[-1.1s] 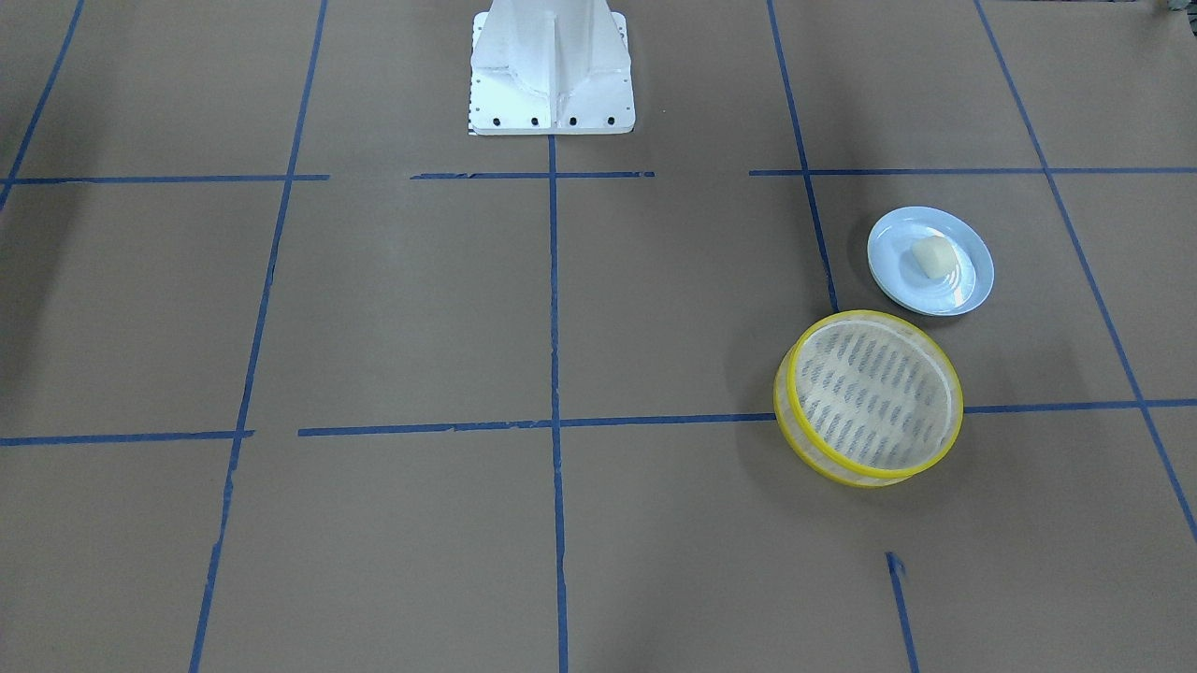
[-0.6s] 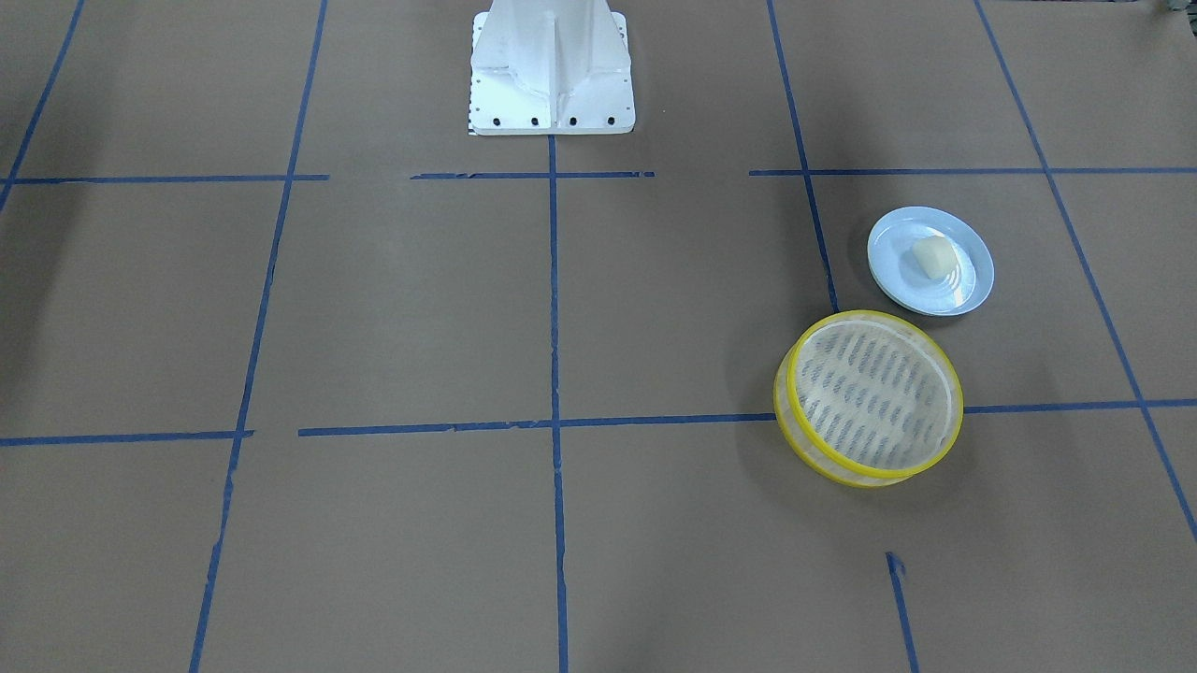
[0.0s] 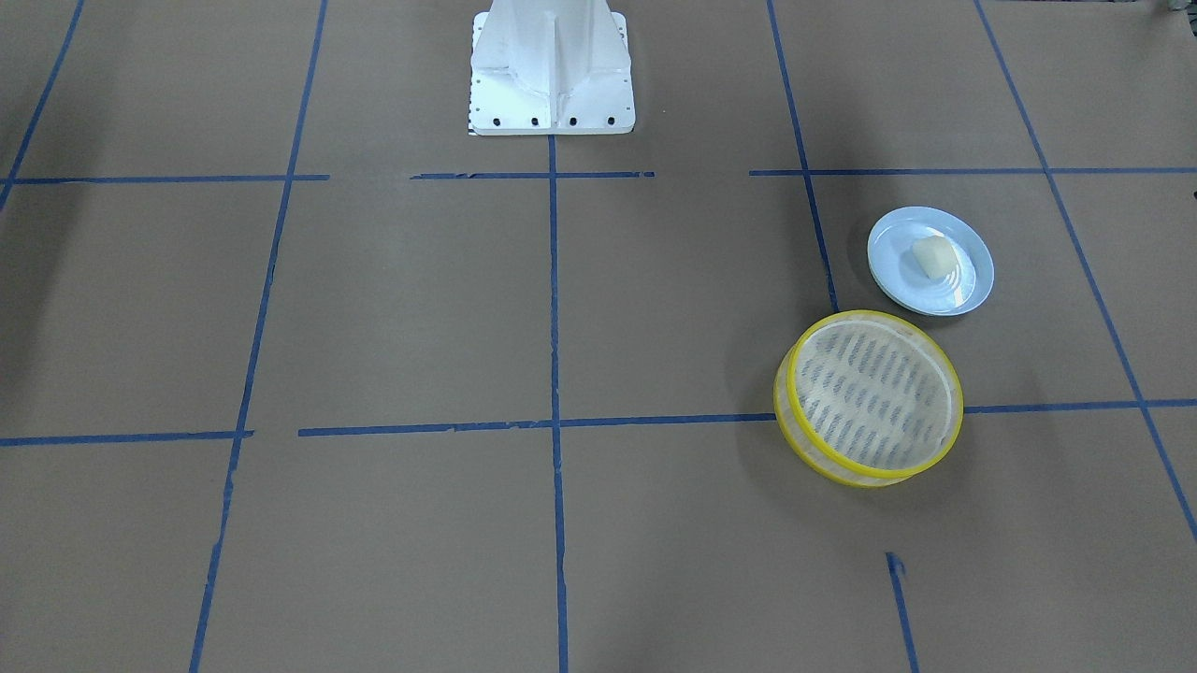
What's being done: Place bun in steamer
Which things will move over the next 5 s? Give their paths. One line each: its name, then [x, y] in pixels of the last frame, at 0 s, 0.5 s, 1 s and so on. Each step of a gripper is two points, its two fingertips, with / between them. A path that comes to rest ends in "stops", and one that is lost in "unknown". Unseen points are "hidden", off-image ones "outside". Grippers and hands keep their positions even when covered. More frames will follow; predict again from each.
white bun: [933, 256] [933, 256] [933, 256] [933, 256] [933, 256] [930, 280] [927, 310] [923, 340] [902, 373] [884, 381] [870, 382]
robot's left gripper: outside [1120, 239]/[1068, 237] [1030, 247]/[983, 252] [971, 249]/[926, 262] [948, 248]/[903, 264] [931, 256]/[910, 263] [934, 258]/[924, 261] [929, 314]/[918, 316] [891, 372]/[877, 375] [884, 379]/[866, 381] [867, 377]/[846, 380]

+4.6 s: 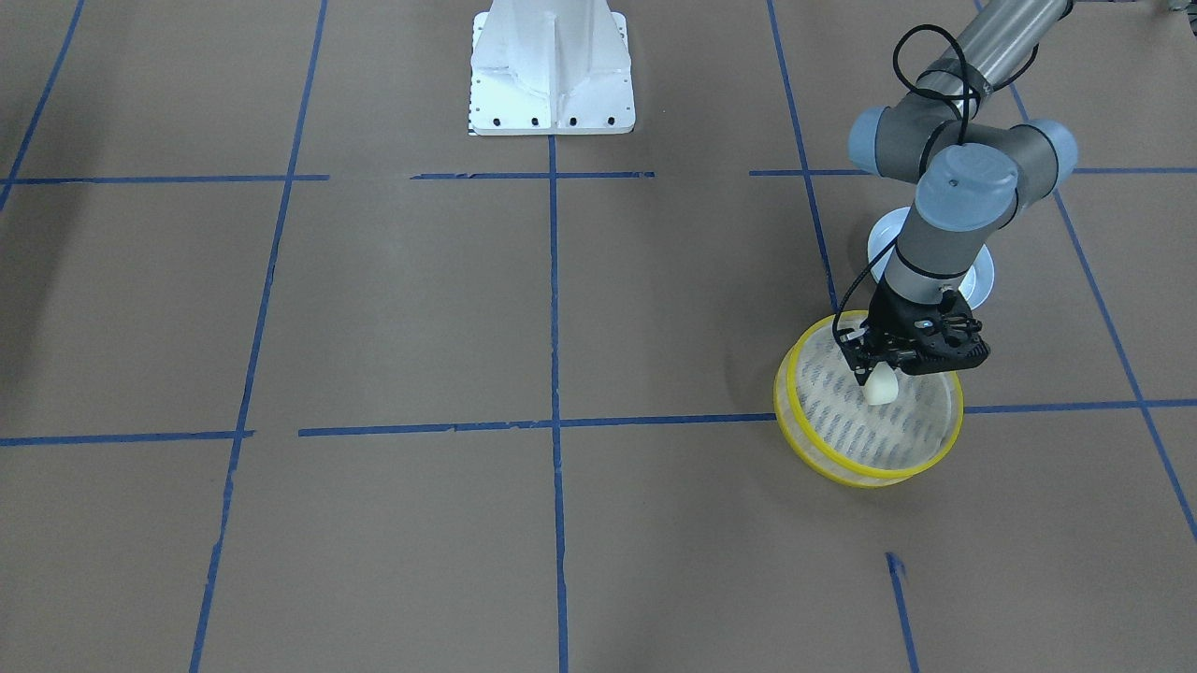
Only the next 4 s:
robot's left gripper: [881, 379]/[862, 382] [865, 377]/[842, 380] [872, 374]/[827, 378] [889, 364]/[823, 369] [911, 345]/[839, 349] [1052, 312]/[974, 313] outside/[1192, 227] outside outside

